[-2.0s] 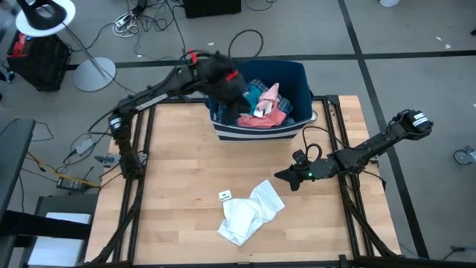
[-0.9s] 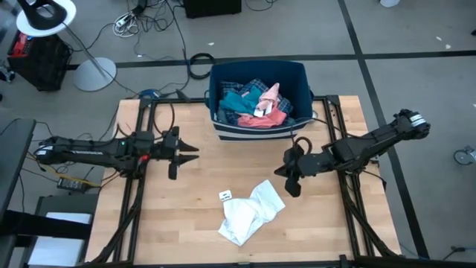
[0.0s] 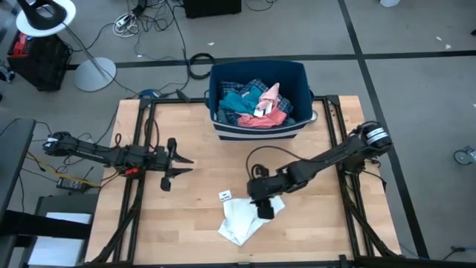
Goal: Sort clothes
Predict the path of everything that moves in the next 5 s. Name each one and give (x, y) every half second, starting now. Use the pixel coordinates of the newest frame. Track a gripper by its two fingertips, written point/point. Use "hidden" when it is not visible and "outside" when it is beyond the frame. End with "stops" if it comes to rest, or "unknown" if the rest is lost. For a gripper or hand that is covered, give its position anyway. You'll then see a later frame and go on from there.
white garment: (250, 212) (249, 213) (243, 210) (228, 191) (220, 159) (230, 118) (257, 87) (257, 100) (253, 103) stops
robot's left gripper: (194, 163)/(193, 169) (194, 164)/(193, 170) (194, 164)/(193, 171) (191, 156)/(191, 162) (183, 152)/(183, 159) stops
robot's right gripper: (252, 203)/(251, 194) (246, 218)/(245, 205) (240, 209)/(240, 208) (226, 191)/(226, 190) (221, 160)/(222, 159) (231, 105)/(232, 105) (259, 80)/(260, 79) (246, 100)/(246, 100) (243, 115)/(244, 115) (241, 106)/(247, 104) (261, 101)/(265, 95)

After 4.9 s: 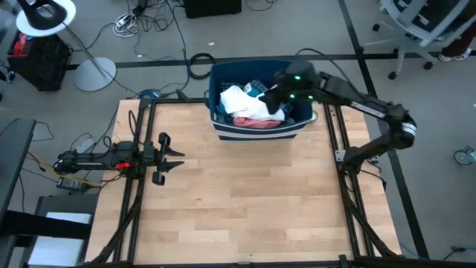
robot's right gripper: (258, 100)/(263, 96) (271, 131)/(271, 125) (273, 162)/(273, 157) (273, 164)/(273, 159) (279, 169)/(279, 163) (288, 161)/(288, 156) (294, 159)/(294, 154) (297, 160)/(297, 155) (297, 161)/(296, 155) (300, 138)/(303, 133) (300, 136)/(303, 131)

